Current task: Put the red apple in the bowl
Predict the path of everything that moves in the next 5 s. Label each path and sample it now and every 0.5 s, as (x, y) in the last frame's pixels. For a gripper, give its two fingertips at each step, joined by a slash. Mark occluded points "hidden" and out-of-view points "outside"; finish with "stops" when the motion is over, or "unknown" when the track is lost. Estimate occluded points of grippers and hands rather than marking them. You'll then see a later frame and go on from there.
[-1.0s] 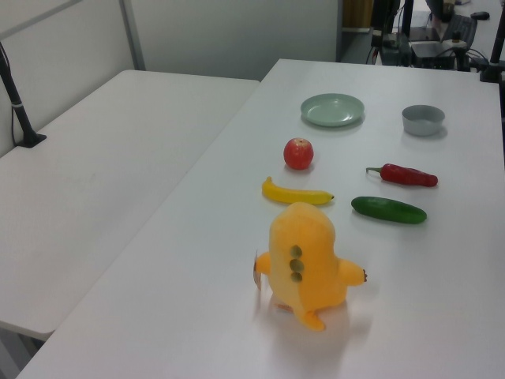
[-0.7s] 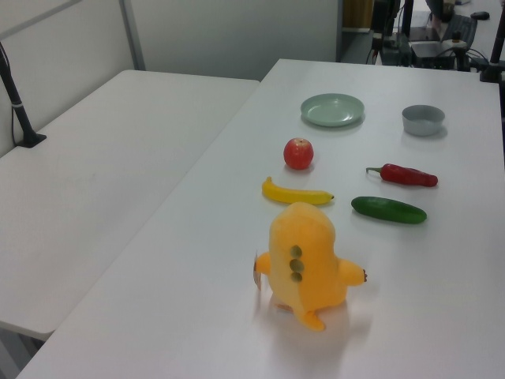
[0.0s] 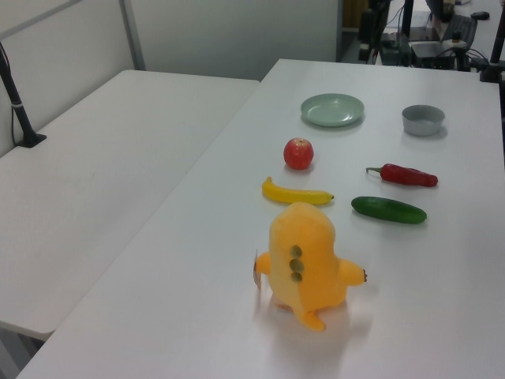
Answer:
red apple: (298, 154) (298, 154) (298, 154) (298, 154) (298, 153) (298, 152) (297, 150) (322, 109) (371, 79) (412, 79) (424, 97)
gripper: (373, 49)/(363, 60) (321, 73)/(309, 84) (308, 100)/(298, 114) (303, 121)/(294, 137) (305, 135)/(297, 153) (301, 143)/(295, 160) (300, 144)/(295, 159) (317, 105)/(311, 121) (377, 66)/(373, 81) (419, 69)/(416, 83) (428, 88)/(426, 102)

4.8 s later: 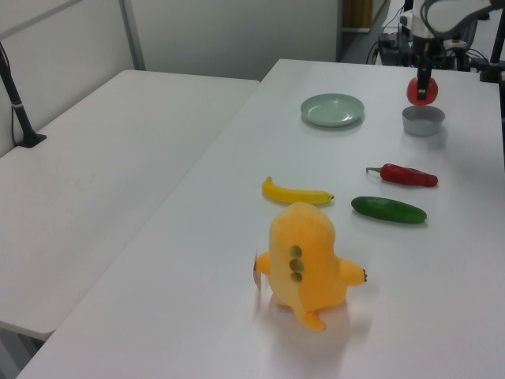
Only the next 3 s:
red apple: (422, 92) (427, 104) (425, 114) stops
gripper: (423, 84)/(421, 97) (430, 96)/(428, 110) (426, 107)/(424, 122) (426, 103)/(423, 121) (407, 62)/(403, 78) (400, 21)/(391, 30) (381, 49)/(377, 61)

